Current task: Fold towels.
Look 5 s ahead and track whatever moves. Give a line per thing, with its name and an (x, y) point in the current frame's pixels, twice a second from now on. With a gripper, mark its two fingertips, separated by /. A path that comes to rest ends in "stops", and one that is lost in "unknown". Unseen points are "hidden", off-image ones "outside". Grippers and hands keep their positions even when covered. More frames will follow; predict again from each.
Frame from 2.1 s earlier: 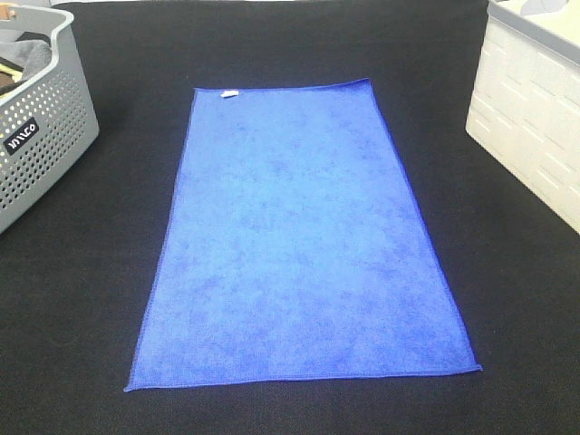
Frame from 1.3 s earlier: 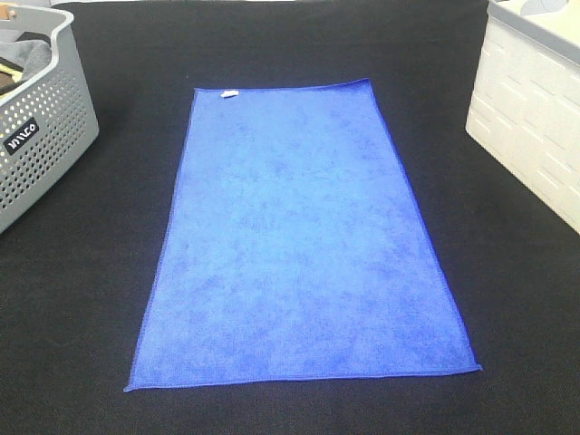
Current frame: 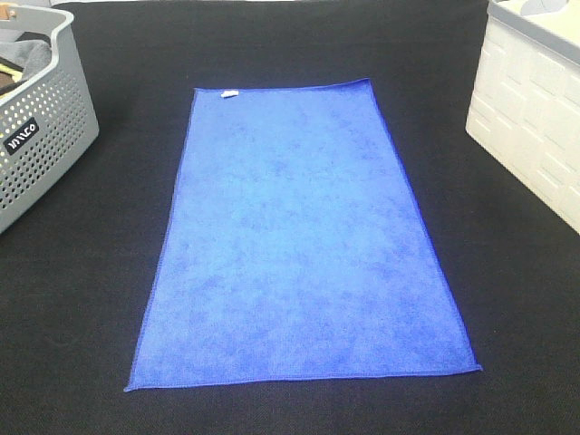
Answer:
blue towel: (297, 245) (297, 245) (297, 245) (297, 245) (297, 245) (297, 245) (298, 245) (299, 245) (300, 245) (299, 245) (295, 256)
left gripper: outside outside outside outside outside outside (117, 285)/(70, 318) (161, 299)/(121, 328) (206, 313)/(172, 337) (179, 330)/(174, 336) (149, 337)/(143, 341)
right gripper: outside outside outside outside outside outside (477, 297)/(551, 313) (446, 305)/(501, 321) (415, 313)/(452, 330) (429, 321)/(434, 327) (448, 342)/(453, 347)

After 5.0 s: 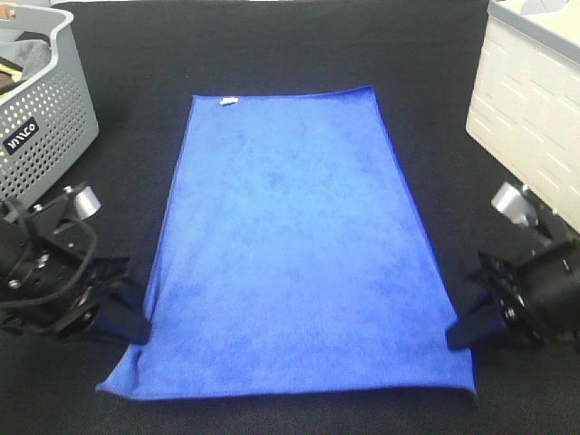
blue towel: (295, 256) (284, 288) (284, 245) (290, 196) (290, 173) (285, 161) (285, 164) stops
left gripper: (149, 337)/(143, 341) (115, 404)/(110, 409) (133, 301)/(130, 307) (166, 186)/(162, 190) (175, 123)/(172, 127) (188, 99)/(185, 103) (201, 110)/(193, 113) (215, 107)/(188, 114) (210, 122)/(170, 131) (184, 172)/(140, 184) (181, 190)/(139, 205)
right gripper: (448, 342)/(453, 347) (461, 396)/(466, 403) (451, 286)/(455, 292) (433, 165)/(437, 170) (411, 106)/(415, 110) (393, 100)/(398, 104) (380, 107)/(390, 112) (373, 94)/(401, 103) (372, 92)/(408, 108) (388, 132)/(426, 151) (389, 167)/(429, 184)

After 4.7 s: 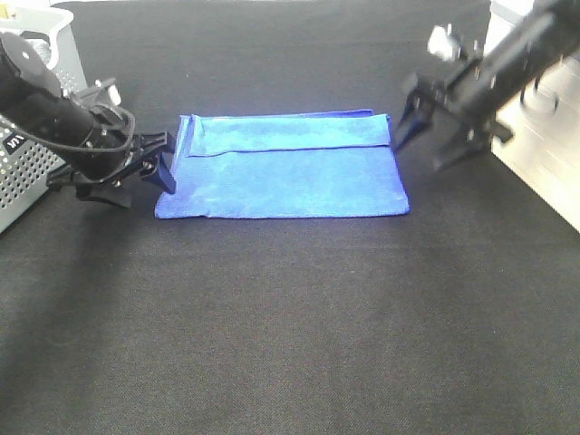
blue towel: (285, 167) (285, 167) (287, 167) (284, 174) (277, 207) (274, 216) (272, 208) (272, 199) (271, 189) stops
left gripper: (174, 191)/(130, 206) (185, 190)/(144, 205) (193, 196)/(172, 203) (187, 206)/(182, 207) (153, 239)/(149, 239) (141, 244)/(136, 244) (146, 226)/(137, 226) (157, 204)/(141, 204) (167, 182)/(145, 182) (174, 170)/(124, 179) (181, 184)/(132, 198)
right gripper: (395, 150)/(434, 169) (386, 176)/(426, 191) (381, 185)/(402, 192) (382, 193)/(388, 194) (403, 230)/(408, 230) (408, 231)/(414, 232) (401, 213)/(412, 217) (390, 194)/(409, 202) (379, 176)/(406, 187) (371, 171)/(416, 187) (371, 171)/(417, 188)

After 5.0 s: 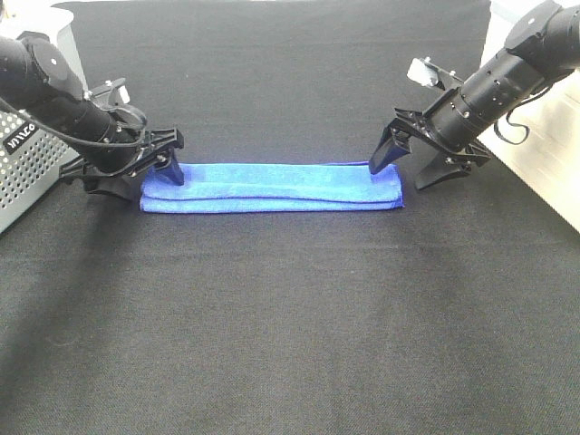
blue towel: (271, 188) (275, 188) (247, 183) (226, 173) (271, 172) (285, 181) (289, 184) stops
left gripper: (181, 184)/(132, 198) (181, 187)/(171, 189) (143, 161)/(138, 162) (143, 116)/(137, 118) (275, 122)/(269, 123) (332, 118)/(289, 131) (275, 97)/(220, 114) (226, 95)/(175, 114) (222, 97)/(172, 115) (213, 85)/(159, 99) (202, 64)/(145, 76)
right gripper: (371, 171)/(417, 188) (371, 171)/(418, 187) (371, 170)/(418, 186) (371, 170)/(417, 188) (371, 171)/(417, 190) (369, 177)/(416, 198) (362, 126)/(411, 154) (252, 121)/(300, 153) (268, 144)/(307, 175) (302, 149)/(340, 179) (336, 140)/(377, 166)

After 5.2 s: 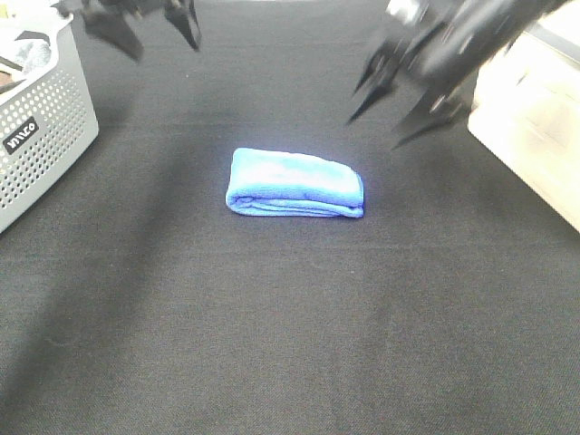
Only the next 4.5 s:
left gripper: (198, 49)/(139, 60) (134, 33)/(62, 25) outside outside outside outside outside outside outside outside
right gripper: (347, 123)/(393, 148) (423, 58)/(486, 74) (509, 140)/(575, 159) outside outside outside outside outside outside outside

